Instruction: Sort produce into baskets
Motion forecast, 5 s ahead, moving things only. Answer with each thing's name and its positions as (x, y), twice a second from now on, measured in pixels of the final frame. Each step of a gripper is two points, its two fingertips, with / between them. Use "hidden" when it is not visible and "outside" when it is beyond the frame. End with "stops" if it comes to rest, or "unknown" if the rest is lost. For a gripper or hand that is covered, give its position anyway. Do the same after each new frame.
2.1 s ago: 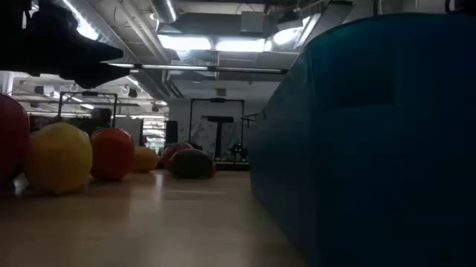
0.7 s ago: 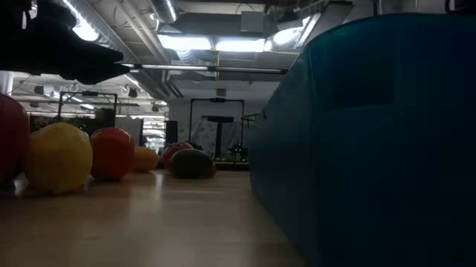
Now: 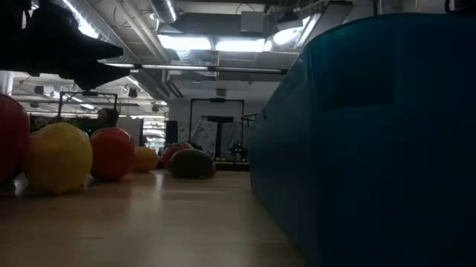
orange-red round fruit: (112, 154) (112, 154) (112, 154) (112, 154) (112, 154) (112, 154) (112, 154) (115, 154) (123, 154) (175, 117) (251, 59)
robot's left gripper: (130, 71)/(123, 53) (130, 76)/(124, 48) (130, 76)/(127, 43) (142, 68)/(143, 41) (160, 72)/(166, 52) (146, 100)/(146, 84) (124, 130)/(119, 121) (115, 154)/(108, 151) (122, 154)/(118, 149) (169, 122)/(174, 103) (247, 66)/(256, 17)
robot's right gripper: (389, 64)/(389, 64) (388, 60)/(388, 60) (387, 61)/(387, 61) (381, 60)/(374, 76) stops

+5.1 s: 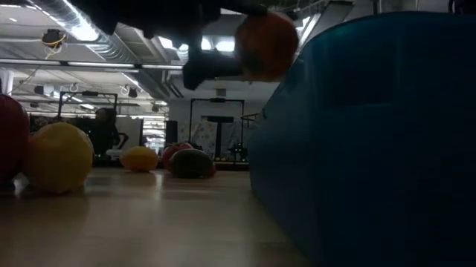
orange-red round fruit: (266, 47) (270, 61) (274, 75) (274, 74) hidden hidden hidden hidden hidden hidden hidden
dark green avocado: (191, 164) (191, 164) (191, 164) (191, 164) (191, 164) (191, 164) (191, 164) (191, 164) (191, 164) (191, 164) (230, 112)
robot's left gripper: (256, 68)/(265, 15) (265, 103)/(275, 48) (265, 104)/(274, 46) (266, 102)/(271, 43) (275, 85)/(278, 29) (274, 38)/outside (239, 80)/(245, 55) (199, 133)/(209, 128) (190, 156)/(199, 164) (189, 163)/(194, 170) (222, 124)/(233, 114)

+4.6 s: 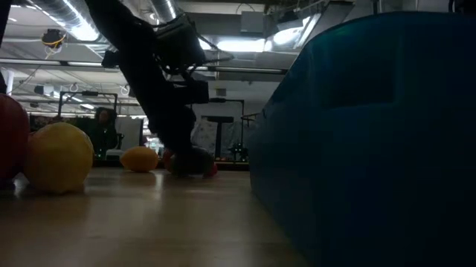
dark green avocado: (191, 162) (240, 100) (272, 53) (280, 84) hidden hidden hidden hidden hidden hidden hidden
robot's left gripper: (190, 160)/(195, 165) (238, 109)/(249, 92) (270, 75)/(279, 40) (282, 107)/(293, 74) (278, 118)/(293, 81) (276, 88)/(279, 53) (215, 112)/(226, 105) (190, 129)/(203, 128) (189, 130)/(201, 129) (184, 132)/(195, 134) (184, 132)/(191, 136)

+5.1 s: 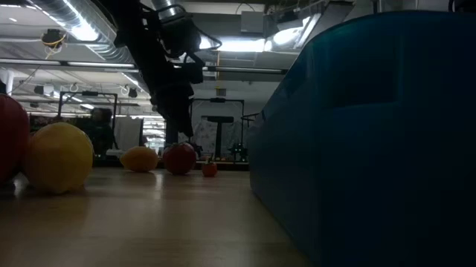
red tomato: (179, 159) (179, 159) (208, 126) (236, 94) (274, 35) (302, 55) (309, 65) (315, 56) (318, 58) hidden hidden
robot's left gripper: (183, 133)/(191, 137) (176, 155)/(187, 162) (180, 159)/(188, 164) (231, 111)/(243, 96) (272, 51)/(287, 4) (312, 87)/(336, 30) (313, 94)/(336, 42) (321, 85)/(340, 26) (323, 82)/(341, 25) (316, 89)/(336, 32) (274, 47)/(284, 5)

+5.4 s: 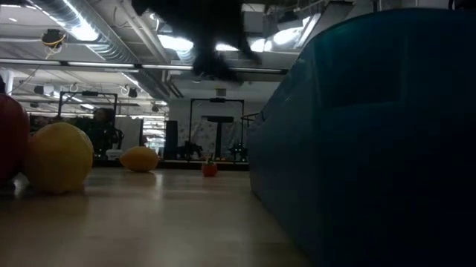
small red strawberry: (209, 169) (209, 169) (208, 169) (209, 167) (212, 156) (251, 109) (271, 62) hidden hidden hidden hidden
robot's left gripper: (242, 86)/(258, 68) (211, 147)/(230, 147) (202, 164)/(221, 169) (200, 173)/(213, 177) (209, 170)/(216, 169) (255, 113)/(265, 102) (277, 75)/(286, 53) (278, 80)/(289, 56) (264, 63)/(271, 28) (141, 104)/(133, 75) (75, 118)/(61, 101)

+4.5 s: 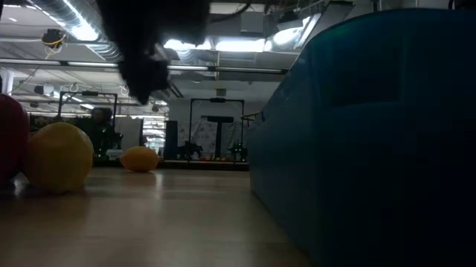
robot's left gripper: (141, 104)/(133, 75) (75, 118)/(61, 101) (71, 118)/(57, 101) (62, 117)/(47, 103) (69, 119)/(50, 106) (106, 121)/(88, 104) (116, 120)/(102, 102) (86, 111)/(76, 86) (18, 71)/outside outside (18, 87)/outside

